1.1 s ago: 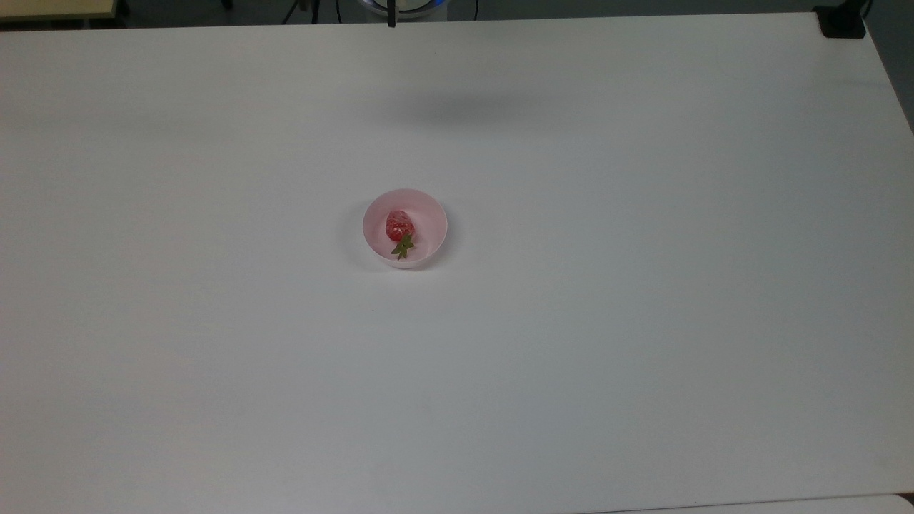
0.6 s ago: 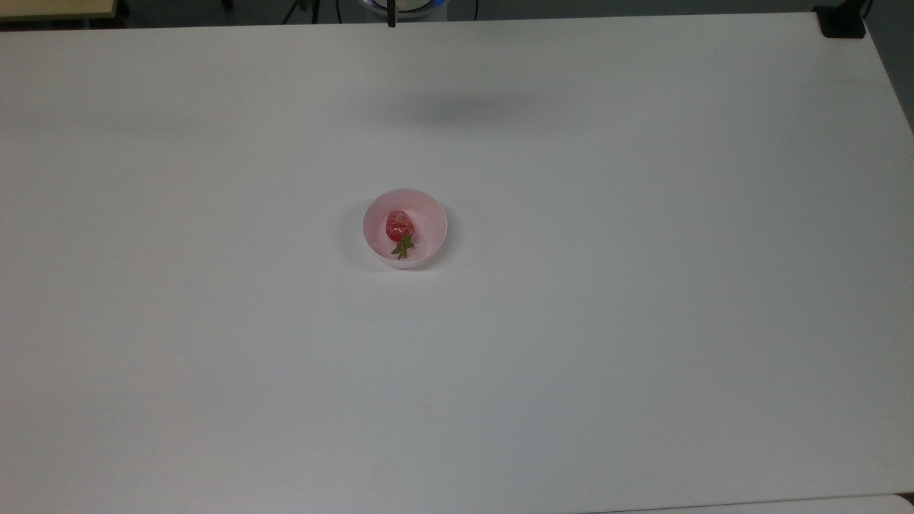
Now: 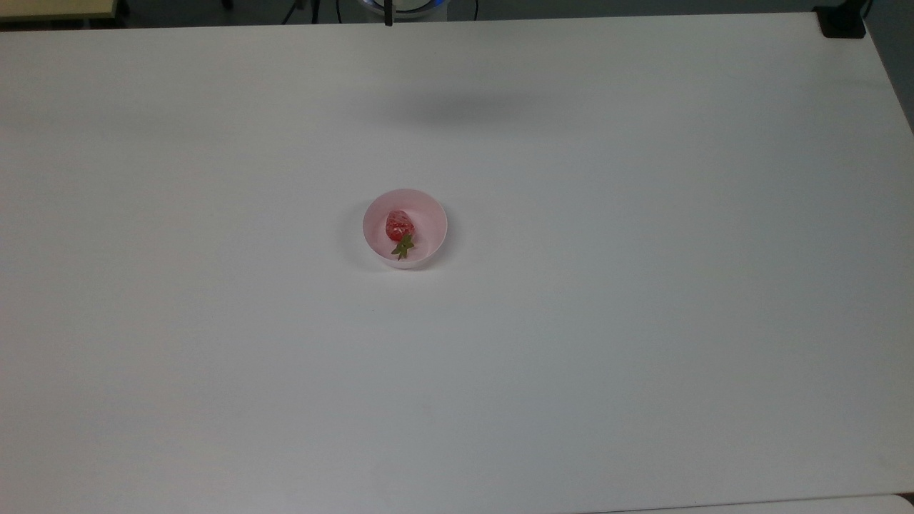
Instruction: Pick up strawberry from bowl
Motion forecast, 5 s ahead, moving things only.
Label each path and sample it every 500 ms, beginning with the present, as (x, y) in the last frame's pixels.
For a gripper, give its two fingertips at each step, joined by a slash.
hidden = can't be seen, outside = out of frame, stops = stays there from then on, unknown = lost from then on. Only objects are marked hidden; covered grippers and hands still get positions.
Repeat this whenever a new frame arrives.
red strawberry with green leaves: (400, 233) (400, 233) (400, 233) (400, 233) (401, 232) (407, 230) (384, 231) (299, 240) (246, 279) (244, 301) (252, 300)
black two-finger robot gripper: (296, 0)/(388, 26) (311, 99)/(392, 91) (344, 180)/(416, 173) (365, 223)/(430, 217) (378, 236)/(432, 232) (391, 235)/(421, 233) (368, 236)/(398, 234) (285, 245)/(317, 247) (230, 285)/(264, 286) (213, 292)/(271, 292) (200, 216)/(281, 227)

